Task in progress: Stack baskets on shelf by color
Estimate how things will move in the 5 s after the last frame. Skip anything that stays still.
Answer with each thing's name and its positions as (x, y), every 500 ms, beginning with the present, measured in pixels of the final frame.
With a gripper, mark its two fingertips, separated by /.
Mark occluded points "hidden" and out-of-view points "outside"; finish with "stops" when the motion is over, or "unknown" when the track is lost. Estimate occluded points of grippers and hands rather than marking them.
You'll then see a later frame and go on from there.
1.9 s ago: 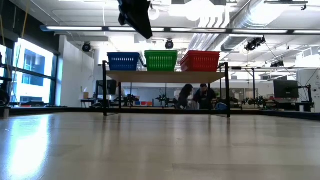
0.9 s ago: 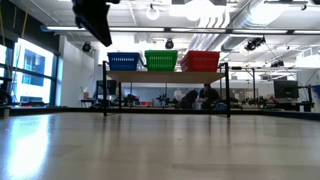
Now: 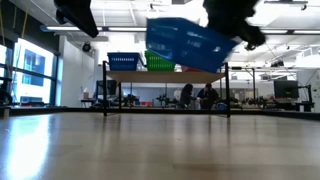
blue plastic basket: (189, 44) (167, 54) (155, 54) (150, 54) (148, 53) (146, 52) (142, 51) (135, 53) (134, 46) (132, 29) (129, 12)
robot's left gripper: (96, 32)/(98, 30) (95, 32)/(98, 29) (103, 29)/(110, 21) (116, 29)/(124, 23) (123, 36)/(132, 31) (124, 40)/(131, 37) (127, 37)/(127, 37) (126, 38)/(126, 38) (123, 35)/(123, 35) (124, 21)/(124, 21) (119, 3)/(119, 3)
robot's right gripper: (206, 55)/(206, 55) (183, 57)/(183, 57) (168, 62)/(168, 62) (163, 57)/(163, 57) (163, 57)/(163, 57) (159, 52)/(159, 52) (158, 53)/(158, 53) (151, 54)/(156, 56) (155, 34)/(164, 40) (163, 18)/(171, 23) (169, 32)/(176, 34)

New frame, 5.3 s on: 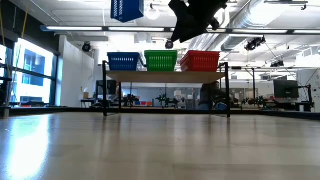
blue plastic basket: (127, 5) (129, 9) (127, 30) (128, 37) (126, 43) (125, 48) (126, 50) (126, 53) (126, 59) stops
robot's left gripper: outside (119, 1)/(119, 1) (119, 23)/(119, 23) (121, 36)/(121, 36) (116, 38)/(116, 38) (116, 40)/(116, 40) (119, 44)/(119, 44) (117, 45)/(118, 44) (118, 44)/(122, 43) (124, 34)/(127, 33) (131, 32)/(132, 32)
robot's right gripper: (172, 40)/(179, 41) (176, 46)/(182, 46) (181, 50)/(187, 51) stops

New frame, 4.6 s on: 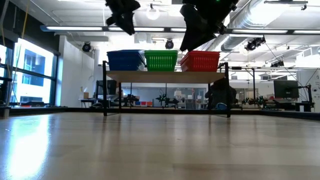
blue plastic basket: (126, 59) (126, 59) (126, 59) (126, 59) (126, 59) (126, 59) (129, 56) (129, 53) stops
robot's left gripper: (130, 32)/(132, 31) (132, 32)/(132, 32) (131, 38)/(130, 38) (132, 44)/(131, 45) (132, 50)/(131, 51) (132, 50)/(131, 50) (134, 46)/(134, 47) (132, 41)/(132, 41) stops

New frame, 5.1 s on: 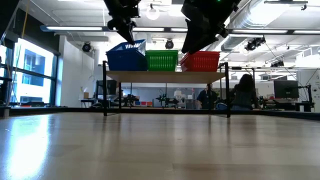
blue plastic basket: (127, 51) (128, 51) (129, 53) (129, 55) (129, 57) stops
robot's left gripper: (132, 41)/(132, 41) (132, 42)/(132, 42) (135, 40)/(135, 40) (137, 39)/(136, 39) (133, 26)/(133, 27) (126, 13)/(127, 12) (121, 20)/(122, 18) (119, 31)/(120, 30) (107, 41)/(109, 42) (104, 37)/(106, 39) (104, 37)/(107, 39)
robot's right gripper: (184, 53)/(190, 54) (184, 53)/(190, 53) (184, 52)/(190, 53) (183, 52)/(189, 53) (165, 41)/(171, 43) (155, 23)/(159, 26) (154, 12)/(159, 17) outside/(161, 2) (151, 19)/(159, 25) (145, 36)/(155, 43) (143, 50)/(152, 55)

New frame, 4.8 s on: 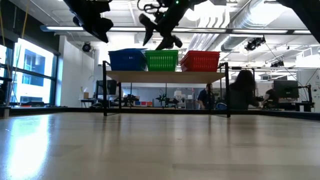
blue plastic basket: (129, 58) (132, 57) (135, 57) (138, 57) (139, 49) (140, 41) (141, 42) (141, 46) stops
blue plastic basket: (128, 61) (132, 61) (135, 61) (139, 60) stops
green plastic basket: (162, 61) (165, 61) (169, 61) (172, 60) stops
robot's right gripper: (143, 45)/(153, 51) (146, 52)/(151, 54) (147, 52)/(148, 53) (147, 54)/(147, 54) (146, 51)/(146, 51) (148, 41)/(148, 41) (148, 47)/(148, 47) (149, 53)/(149, 53) stops

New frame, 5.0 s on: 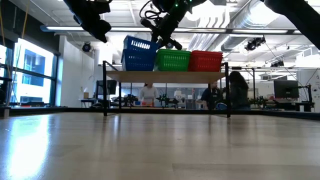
blue plastic basket: (141, 48) (140, 52) (139, 56) (139, 58) (139, 58) (137, 58) (134, 59) (134, 59) (136, 59) stops
robot's left gripper: (103, 37)/(105, 38) (103, 37)/(105, 38) (103, 37)/(105, 39) (103, 36)/(105, 38) (96, 31)/(98, 34) stops
robot's right gripper: (149, 53)/(149, 53) (146, 50)/(150, 53) (145, 36)/(149, 39) (151, 40)/(152, 41) (147, 51)/(148, 51) (142, 53)/(142, 52) (134, 54)/(135, 53) (144, 49)/(145, 49) (151, 46)/(152, 46) (162, 53)/(163, 52) (159, 54)/(160, 54)

